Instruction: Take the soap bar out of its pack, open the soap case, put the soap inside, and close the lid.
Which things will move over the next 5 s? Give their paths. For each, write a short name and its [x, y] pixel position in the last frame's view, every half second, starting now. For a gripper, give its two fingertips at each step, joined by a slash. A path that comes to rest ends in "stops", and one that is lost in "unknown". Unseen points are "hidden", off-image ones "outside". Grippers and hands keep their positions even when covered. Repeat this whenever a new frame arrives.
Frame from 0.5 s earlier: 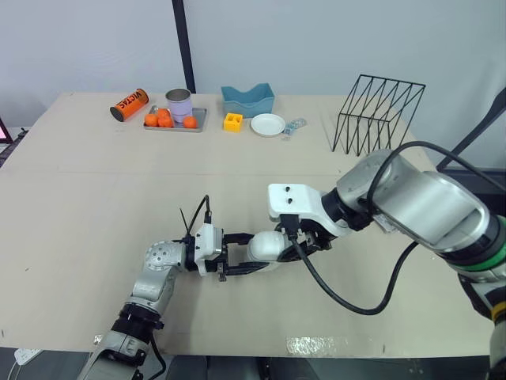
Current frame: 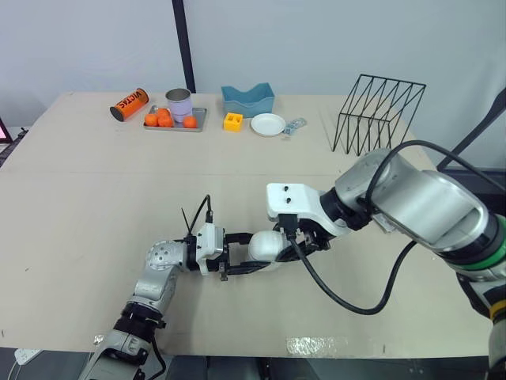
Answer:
right gripper: [275, 260]/[272, 233] [275, 263]/[271, 232] [274, 266]/[270, 232] [273, 259]/[269, 225] [275, 257]/[270, 223] [281, 253]/[276, 218] [294, 247]/[289, 209] [255, 222]/[254, 218] [255, 243]/[253, 238] stops

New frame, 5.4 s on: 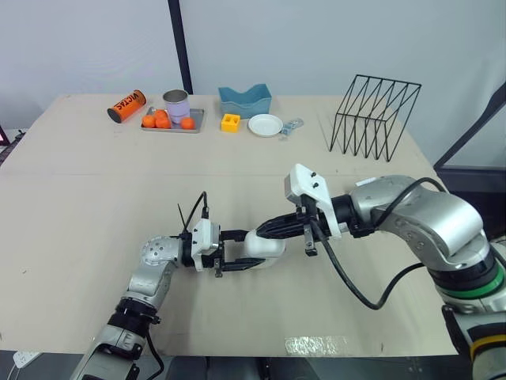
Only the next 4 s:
white soap case: [264, 249] [264, 249] [264, 249] [265, 249] [262, 247] [257, 244] [255, 241] [254, 239] [252, 236]
left gripper: [266, 259]/[260, 234] [266, 259]/[260, 234] [266, 259]/[260, 234] [266, 260]/[261, 235] [264, 258]/[258, 234] [258, 255]/[253, 231] [258, 247]/[252, 229] [262, 236]/[256, 229] [266, 225]/[259, 229]
right gripper: [257, 234]/[256, 230] [259, 236]/[258, 232] [261, 237]/[260, 233] [263, 238]/[262, 234] [283, 236]/[284, 217] [298, 248]/[301, 212] [300, 253]/[305, 214] [298, 246]/[307, 210] [296, 238]/[309, 207]

